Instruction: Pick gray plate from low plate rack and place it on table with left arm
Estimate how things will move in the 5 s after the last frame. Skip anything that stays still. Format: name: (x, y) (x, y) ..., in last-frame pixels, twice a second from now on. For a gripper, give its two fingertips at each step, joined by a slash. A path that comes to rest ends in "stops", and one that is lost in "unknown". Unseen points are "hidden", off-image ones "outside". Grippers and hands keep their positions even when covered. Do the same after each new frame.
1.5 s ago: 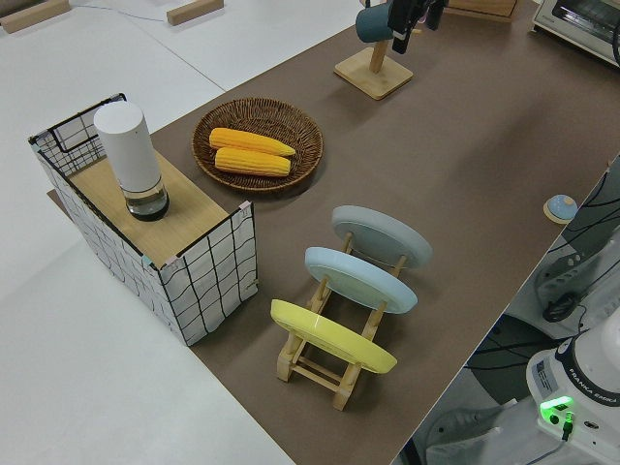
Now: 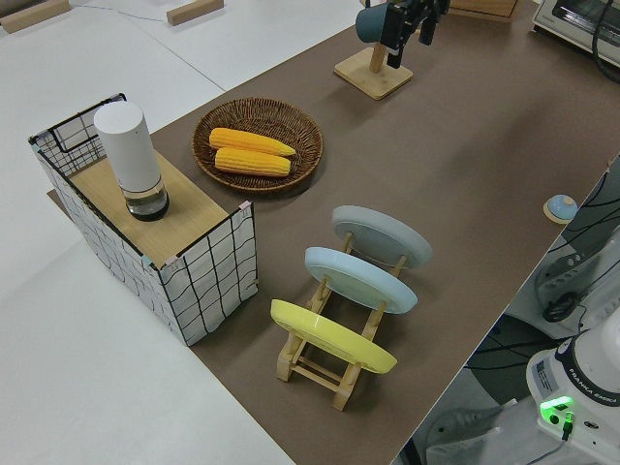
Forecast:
gray plate: (382, 237) (382, 237) (382, 237) (382, 237) (382, 237) (382, 237) (382, 237) (382, 236) (383, 234) (384, 232) (403, 209)
black robot gripper: (393, 66)/(425, 43) (401, 67)/(433, 44) (402, 86)/(433, 62) (394, 133)/(423, 105) (387, 179)/(412, 148) (379, 208)/(403, 175) (370, 230)/(395, 195) (370, 237)/(384, 216) (374, 233)/(379, 224) (375, 230)/(380, 220) (391, 207)/(397, 198)

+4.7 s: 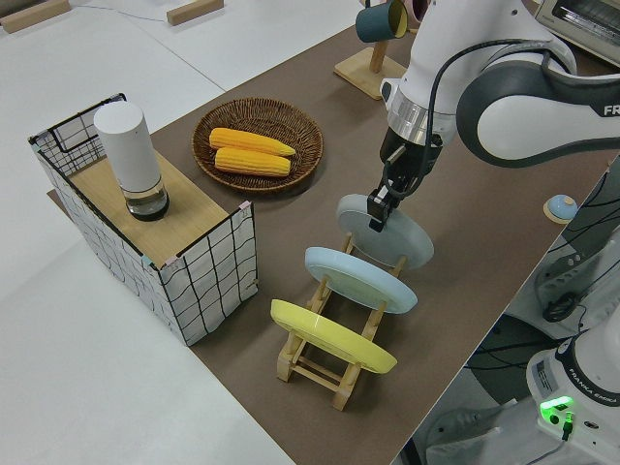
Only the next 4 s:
gray plate: (385, 232) (412, 197) (440, 163) (466, 132) (460, 154) (455, 173) (452, 182) (449, 187) (446, 191)
black robot gripper: (375, 229)/(381, 219) (398, 196)/(405, 187) (422, 163)/(428, 155) (443, 133)/(450, 126) (436, 153)/(443, 147) (429, 172)/(436, 165) (424, 181)/(433, 173) (410, 176)/(430, 160) (395, 171)/(427, 147)

